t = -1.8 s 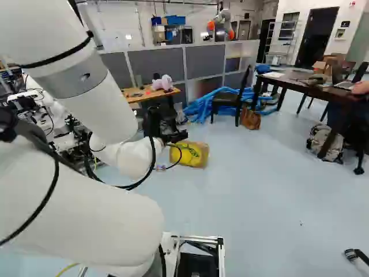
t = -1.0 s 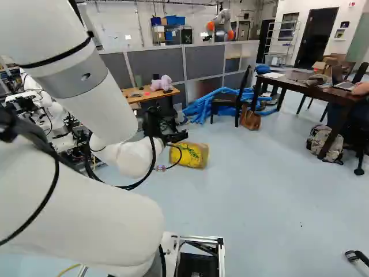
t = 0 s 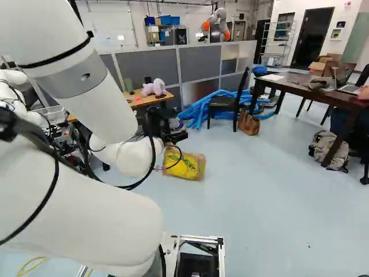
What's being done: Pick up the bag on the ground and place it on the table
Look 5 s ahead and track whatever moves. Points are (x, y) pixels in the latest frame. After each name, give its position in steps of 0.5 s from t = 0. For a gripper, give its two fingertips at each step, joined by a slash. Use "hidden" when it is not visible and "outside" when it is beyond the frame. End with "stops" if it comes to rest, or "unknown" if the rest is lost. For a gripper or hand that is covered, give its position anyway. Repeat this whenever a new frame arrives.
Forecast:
yellow and tan tote bag: (184, 164) (182, 170) (179, 178) (177, 185) (174, 193) (172, 199) (171, 202) stops
black robot gripper: (164, 116)/(176, 114) (164, 116)/(176, 114) (164, 116)/(176, 114) (164, 116)/(176, 114) (164, 116)/(176, 114) (164, 116)/(176, 114) (164, 117)/(177, 114) (160, 125)/(179, 125) (158, 132)/(181, 135) (158, 140)/(182, 143) (158, 147)/(182, 149)

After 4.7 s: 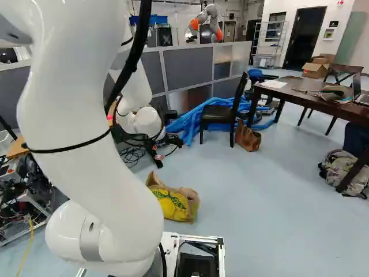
black robot gripper: (157, 143)/(182, 146) (158, 150)/(182, 151) (158, 157)/(183, 157) (159, 163)/(182, 160) (160, 169)/(179, 163) (161, 175)/(177, 166) (162, 179)/(174, 169) (164, 184)/(172, 173) (165, 187)/(171, 176) (165, 190)/(171, 179) (166, 193)/(171, 182)

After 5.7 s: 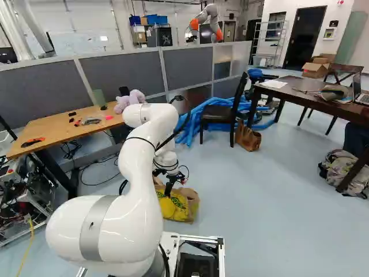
yellow and tan tote bag: (171, 202) (171, 202) (171, 202) (171, 202) (172, 201) (174, 200) (174, 197) (176, 193) (177, 188) (176, 184) (175, 180)
black robot gripper: (167, 197)/(172, 187) (168, 200)/(172, 190) (169, 203)/(173, 193) (173, 204)/(175, 199) (174, 201)/(176, 198) (174, 197)/(176, 195) (173, 192)/(176, 191) (173, 188)/(175, 187) (172, 184)/(174, 184) (173, 182)/(175, 181) (174, 180)/(176, 179)

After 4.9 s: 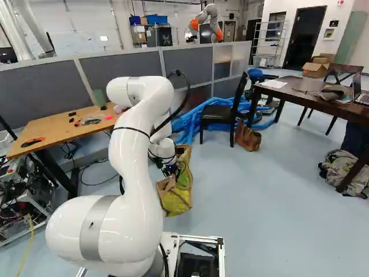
yellow and tan tote bag: (175, 181) (175, 177) (175, 170) (175, 163) (176, 157) (176, 153) (175, 150) (174, 148) (173, 148) (172, 147) (171, 141)
black robot gripper: (174, 181)/(176, 180) (174, 178)/(176, 177) (174, 171)/(177, 171) (175, 165)/(177, 164) (176, 158)/(178, 158) (176, 154)/(178, 153) (175, 150)/(178, 149) (175, 147)/(177, 146) (174, 145)/(176, 144) (173, 143)/(175, 142) (172, 137)/(174, 137)

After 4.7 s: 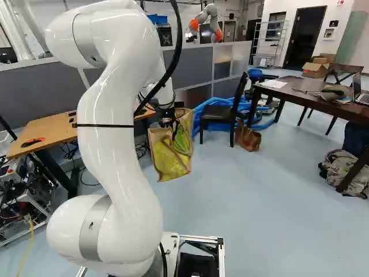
yellow and tan tote bag: (171, 145) (171, 139) (170, 133) (169, 127) (168, 123) (167, 118) (166, 113) (164, 107) (162, 100) (161, 93) (160, 90)
black robot gripper: (172, 141)/(175, 140) (172, 135)/(174, 134) (171, 129)/(174, 128) (171, 123)/(173, 123) (170, 118)/(172, 118) (169, 113)/(171, 113) (168, 107)/(170, 106) (166, 101)/(169, 100) (165, 94)/(167, 93) (163, 87)/(165, 86) (163, 83)/(165, 82)

